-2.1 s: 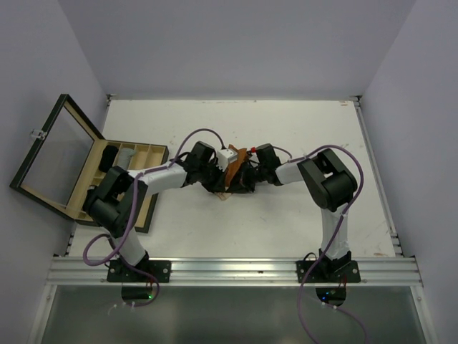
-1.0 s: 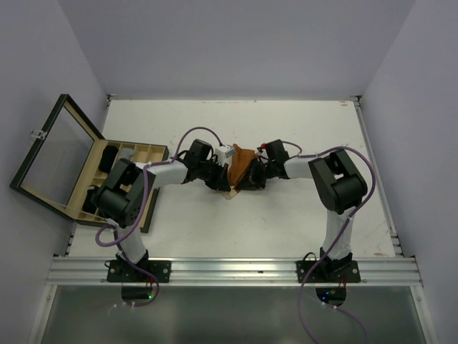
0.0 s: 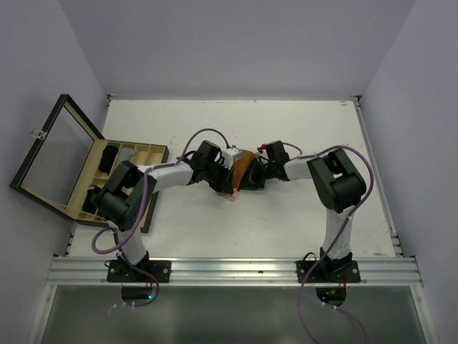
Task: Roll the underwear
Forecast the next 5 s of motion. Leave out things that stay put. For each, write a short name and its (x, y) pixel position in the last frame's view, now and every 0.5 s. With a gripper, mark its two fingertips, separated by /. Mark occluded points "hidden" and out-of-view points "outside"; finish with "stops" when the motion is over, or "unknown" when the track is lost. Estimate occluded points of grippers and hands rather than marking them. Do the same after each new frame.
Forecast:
robot's right gripper: (236, 187)/(236, 188) (236, 187)/(236, 188) (239, 181)/(242, 183) (251, 143)/(256, 147) (247, 150)/(255, 155) (249, 153)/(252, 155) (254, 150)/(255, 150) (261, 160)/(261, 160) (263, 149)/(270, 152) (255, 142)/(262, 147) (250, 152)/(258, 157)

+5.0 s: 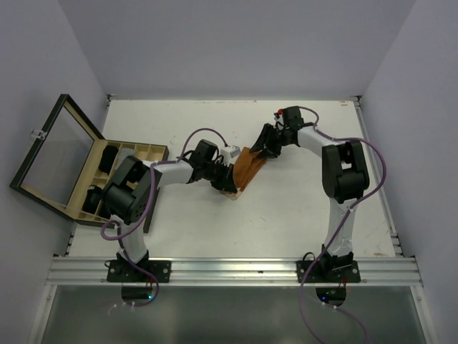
robot's left gripper: (236, 191)/(236, 191) (236, 191)/(236, 191) (236, 192)/(236, 192) (236, 192)/(236, 192) (236, 193)/(236, 193) (238, 198)/(238, 198) (242, 196)/(247, 201) (239, 177)/(248, 190) (245, 186)/(245, 186) (248, 191)/(248, 191) (247, 190)/(247, 190)
robot's right gripper: (250, 152)/(257, 156) (251, 152)/(259, 157) (255, 153)/(256, 153) (262, 159)/(263, 159) (263, 161)/(263, 161) (262, 161)/(262, 161) (262, 158)/(263, 159) (261, 156)/(261, 156) (260, 154)/(260, 154) (258, 146)/(267, 149) (251, 153)/(251, 153)

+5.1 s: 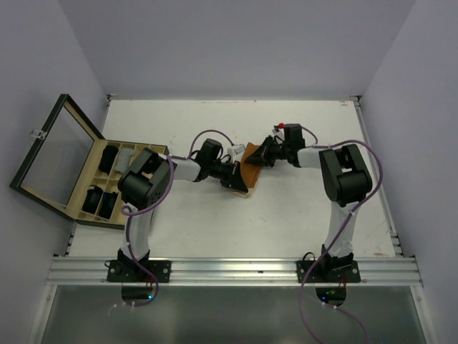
brown underwear: (249, 169) (249, 168) (249, 165) (248, 165) (246, 171) (245, 177) (242, 179) (239, 176) (239, 182) stops
robot's left gripper: (247, 190)/(247, 190) (245, 191)/(245, 191) (242, 198)/(242, 198) (233, 166)/(242, 180) (232, 179)/(236, 191) (245, 194)/(251, 199) (245, 195)/(251, 199) (245, 192)/(252, 198) (240, 163)/(248, 181) (223, 188)/(222, 210) (235, 199)/(229, 217)
robot's right gripper: (245, 160)/(245, 161) (239, 161)/(240, 162) (241, 147)/(242, 149) (227, 169)/(229, 171) (219, 162)/(225, 168) (223, 168)/(230, 174) (223, 161)/(228, 168) (221, 155)/(227, 162) (228, 132)/(232, 134) (239, 186)/(241, 186) (240, 195)/(241, 195)

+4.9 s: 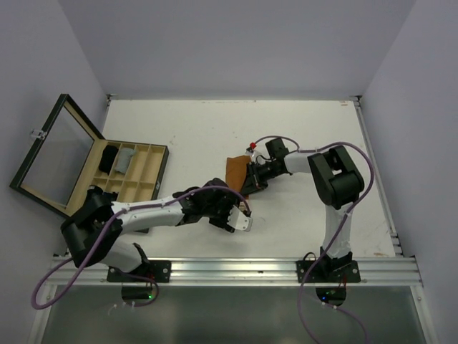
brown underwear: (238, 182) (236, 182) (238, 182) (244, 177) (246, 176) (244, 178) (241, 179) (233, 183) (223, 185) (215, 184) (213, 183)
robot's left gripper: (234, 198)/(229, 217) (237, 203)/(233, 212) (236, 210)/(236, 210) (238, 200)/(238, 200) (238, 199)/(238, 199) (239, 200)/(239, 200) (239, 203)/(239, 203) (232, 206)/(232, 206) (221, 209)/(222, 209) (202, 173)/(206, 178) (198, 195)/(199, 205)
robot's right gripper: (240, 195)/(241, 195) (239, 196)/(240, 196) (237, 193)/(242, 193) (262, 143)/(277, 132) (272, 163)/(278, 138) (260, 220)/(260, 199) (242, 213)/(240, 194) (236, 216)/(233, 202) (223, 211)/(223, 209) (215, 208)/(215, 207) (213, 204)/(213, 203)

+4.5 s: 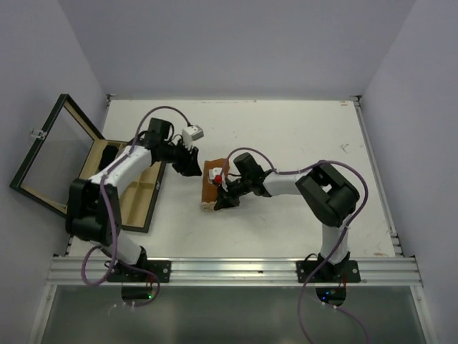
brown underwear: (214, 183) (213, 183) (213, 183) (215, 181) (222, 175) (223, 177) (222, 188) (218, 192) (214, 195) (205, 196) (206, 197)
robot's left gripper: (198, 170)/(203, 174) (200, 198)/(200, 208) (211, 196)/(210, 208) (212, 202)/(212, 202) (220, 199)/(220, 199) (224, 198)/(224, 198) (223, 210)/(223, 210) (219, 215)/(219, 215) (215, 217)/(216, 217) (188, 159)/(191, 167) (203, 207)/(202, 221)
robot's right gripper: (215, 207)/(215, 206) (213, 204)/(213, 203) (213, 203)/(213, 203) (214, 203)/(214, 202) (229, 183)/(232, 175) (250, 179)/(251, 172) (233, 207)/(231, 195) (226, 220)/(222, 206) (220, 217)/(220, 216) (214, 216)/(214, 215) (214, 216)/(213, 215)

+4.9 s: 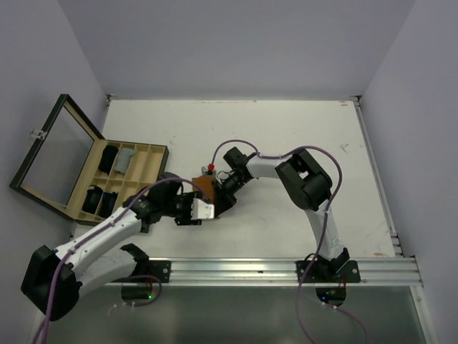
brown underwear: (206, 197) (207, 198) (211, 194) (218, 189) (218, 192) (214, 201) (212, 204) (212, 204) (210, 206) stops
robot's left gripper: (200, 204)/(199, 218) (209, 209)/(207, 221) (211, 215)/(210, 215) (219, 209)/(219, 209) (218, 209)/(218, 209) (215, 217)/(215, 217) (213, 218)/(213, 218) (213, 218)/(213, 218) (211, 220)/(212, 220) (199, 178)/(201, 182) (201, 193)/(201, 204)
robot's right gripper: (214, 216)/(213, 215) (214, 217)/(213, 216) (217, 217)/(216, 213) (238, 181)/(241, 172) (235, 198)/(236, 190) (223, 218)/(221, 208) (217, 220)/(216, 211) (217, 220)/(215, 210) (215, 219)/(215, 216) (215, 216)/(214, 214) (212, 217)/(213, 216)

